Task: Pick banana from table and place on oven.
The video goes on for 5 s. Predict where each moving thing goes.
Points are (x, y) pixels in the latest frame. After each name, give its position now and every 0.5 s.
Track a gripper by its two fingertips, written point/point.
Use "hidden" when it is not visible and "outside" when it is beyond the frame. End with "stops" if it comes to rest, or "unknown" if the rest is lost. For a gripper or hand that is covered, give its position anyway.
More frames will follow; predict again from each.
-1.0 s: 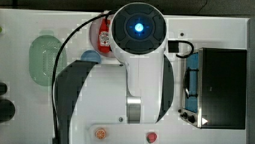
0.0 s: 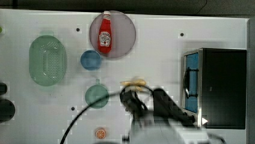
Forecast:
peeled yellow banana: (135, 85) hidden (135, 85) (135, 85) (134, 85) (137, 80) (149, 78) (177, 84) (191, 88) hidden hidden
gripper: (154, 122)/(134, 98) (141, 96)/(128, 82) (141, 94)/(129, 81) (143, 92)/(133, 79) (136, 90)/(131, 84) (138, 84)/(133, 78) (143, 79)/(137, 72) (172, 90)/(166, 81) (210, 97)/(205, 90) (235, 90)/(228, 83) (227, 95)/(216, 85)

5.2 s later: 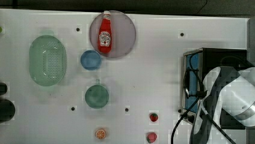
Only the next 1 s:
gripper: (229, 94)/(215, 82) (236, 96)/(217, 81) (242, 110)/(216, 90)

